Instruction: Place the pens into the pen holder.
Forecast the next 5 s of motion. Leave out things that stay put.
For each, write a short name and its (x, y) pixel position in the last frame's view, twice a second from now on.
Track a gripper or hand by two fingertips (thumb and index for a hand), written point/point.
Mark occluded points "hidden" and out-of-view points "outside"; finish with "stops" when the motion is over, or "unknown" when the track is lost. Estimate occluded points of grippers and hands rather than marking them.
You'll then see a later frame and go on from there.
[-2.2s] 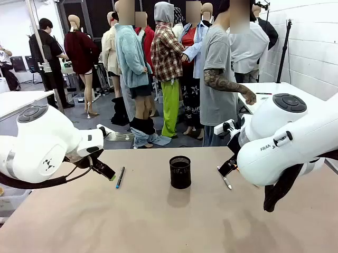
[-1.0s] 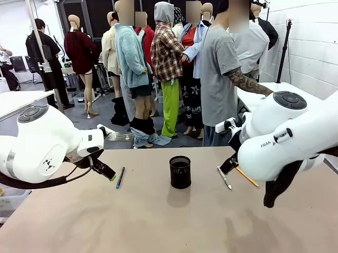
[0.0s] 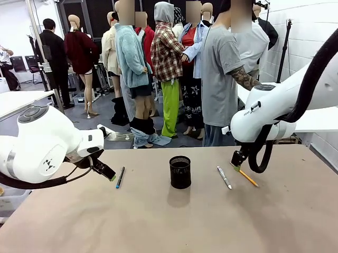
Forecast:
yellow pencil with white eraser: (245, 174) (245, 174) (245, 174) (245, 173) (239, 162) (214, 138) (186, 129) (174, 137) (174, 144) (176, 153) (176, 162)
hand on the left: (271, 95)/(276, 99) (276, 94)/(281, 96) (270, 85)/(274, 87) (255, 73)/(258, 77) (255, 73)/(257, 77) outside outside (269, 94)/(272, 98) (269, 94)/(272, 98) (269, 95)/(272, 98) (259, 82)/(262, 85)
robot's right gripper: (250, 161)/(236, 169) (249, 165)/(237, 173) (245, 170)/(239, 174) (243, 173)/(242, 174) (238, 162)/(237, 162) (212, 137)/(211, 138) (181, 123)/(180, 123) (171, 135)/(171, 136) (172, 140)/(172, 140) (173, 146)/(173, 146) (176, 146)/(174, 149)

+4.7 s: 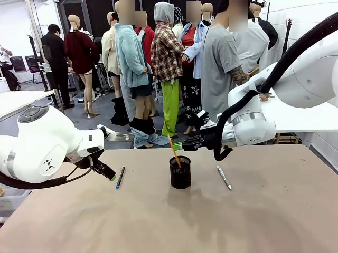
yellow pencil with white eraser: (176, 158) (176, 164) stops
silver pen: (224, 178) (224, 178) (224, 178) (224, 178) (224, 178) (224, 178) (224, 178) (224, 178) (223, 178) (221, 174) (214, 155)
orange pencil: (252, 73) (252, 73) hidden hidden hidden hidden (258, 64) stops
hand on the left: (269, 95)/(272, 98) (252, 74)/(256, 77) outside outside outside outside (258, 63)/(261, 66) stops
robot's right gripper: (174, 147)/(173, 148) (179, 144)/(175, 148) (206, 126)/(200, 132) (223, 135)/(215, 141) (228, 143)/(221, 149) (232, 154)/(224, 161) (232, 168)/(221, 174) (231, 176)/(220, 182) (227, 179)/(222, 182) (225, 179)/(223, 181) (219, 159)/(217, 160)

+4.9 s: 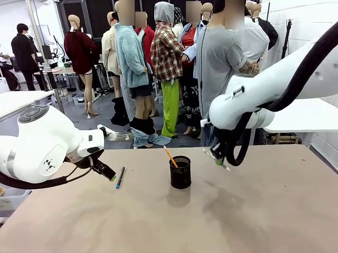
silver pen: (217, 160) (203, 138) (187, 130) (181, 137) (175, 144) (173, 149) (172, 151) (178, 168) stops
orange pencil: (256, 64) hidden hidden hidden hidden hidden hidden hidden hidden hidden (269, 67)
hand on the left: (256, 63)/(259, 66) outside outside outside outside outside outside outside (270, 71)/(274, 74) (269, 69)/(272, 72) (268, 67)/(270, 71)
robot's right gripper: (220, 164)/(218, 164) (206, 143)/(204, 143) (188, 137)/(187, 137) (179, 145)/(178, 145) (176, 149)/(175, 150) (174, 154)/(173, 155) (174, 156)/(173, 157) (178, 152)/(173, 157) (195, 132)/(190, 137) (235, 126)/(228, 132) (283, 141)/(268, 149)

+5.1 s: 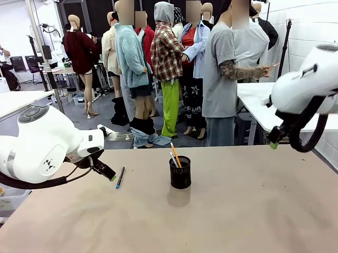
black pen with blue end: (120, 178) (120, 178) (120, 178) (120, 178) (120, 178) (121, 178) (121, 177) (127, 173) (139, 165) (144, 161) (135, 158)
red-capped marker: (268, 68) (258, 71) (247, 75) (234, 79) (218, 85) (217, 90) (189, 91) (170, 92) (166, 92) (162, 97) (168, 113)
orange pencil: (269, 67) (259, 71) (249, 74) (235, 78) (219, 85) (217, 90) (189, 90) (171, 91) (166, 91) (163, 96) (171, 116)
hand on the left: (268, 66)/(270, 71) (255, 70)/(257, 74) (242, 75)/(243, 78) (227, 79)/(229, 83) (212, 85)/(213, 90) (212, 90)/(212, 96) (187, 91)/(188, 97) (171, 92)/(172, 98) (167, 93)/(167, 98) (160, 96)/(159, 101) (166, 107)/(163, 112)
hand on the right: (270, 66)/(271, 70) (258, 70)/(257, 74) (245, 73)/(242, 78) (230, 77)/(225, 82) (216, 82)/(208, 87) (215, 87)/(204, 90) (196, 88)/(182, 98) (184, 91)/(169, 104) (183, 94)/(169, 107) (186, 98)/(172, 110) (200, 99)/(185, 112)
robot's left gripper: (113, 178)/(97, 168) (115, 174)/(98, 166) (131, 170)/(114, 165) (129, 175)/(111, 171) (129, 177)/(115, 175) (125, 176)/(120, 176) (123, 176)/(121, 176) (128, 170)/(126, 170) (141, 163)/(139, 163) (146, 160)/(145, 160) (141, 159)/(140, 158)
robot's right gripper: (289, 138)/(272, 147) (284, 133)/(267, 140) stops

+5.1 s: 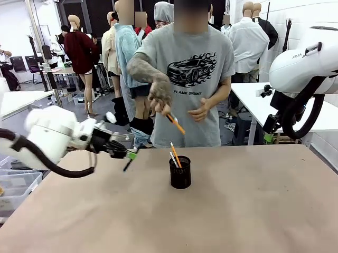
black pen with blue end: (133, 157) (82, 147) (104, 142) (125, 137) (135, 134) (161, 130) (180, 137) (187, 142) (186, 150) (184, 162) (183, 171)
red-capped marker: (170, 117) (177, 151) (178, 158) (178, 166) (178, 166) (178, 166) (178, 166) (178, 166) (179, 166) (181, 168) (182, 169)
orange pencil: (173, 121) (178, 155) (177, 161) (176, 167) stops
hand on the left: (168, 109)/(164, 114) (170, 140)/(175, 149) (170, 124)/(176, 131) (170, 109)/(177, 113) (156, 144)/(153, 150) (154, 142)/(151, 149) (147, 134)/(144, 140) (143, 130)/(140, 137) stops
hand on the right: (203, 99)/(189, 112) (213, 100)/(199, 114) (213, 105)/(200, 121) (212, 110)/(201, 128) (216, 141)/(220, 149) (214, 143)/(217, 150) (211, 143)/(214, 150) (208, 143)/(211, 150) (207, 143)/(211, 150) (209, 143)/(212, 150) (210, 143)/(214, 150)
robot's left gripper: (132, 155)/(132, 154) (82, 147)/(83, 146) (87, 145)/(88, 143) (127, 136)/(127, 134) (137, 134)/(137, 132) (162, 130)/(162, 129) (185, 133)/(184, 132) (190, 142)/(189, 141) (188, 145)/(188, 144) (188, 146)/(187, 145) (186, 144)/(186, 139)

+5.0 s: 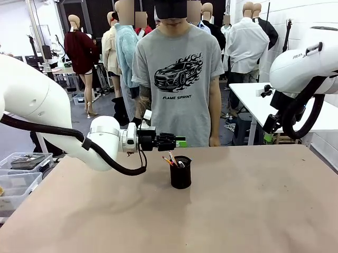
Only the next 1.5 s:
hand on the left: (143, 131)/(139, 137) (152, 143)/(148, 150) stops
robot's left gripper: (186, 144)/(186, 139) (175, 127)/(174, 122) (146, 113)/(144, 109) (128, 128)/(124, 125)

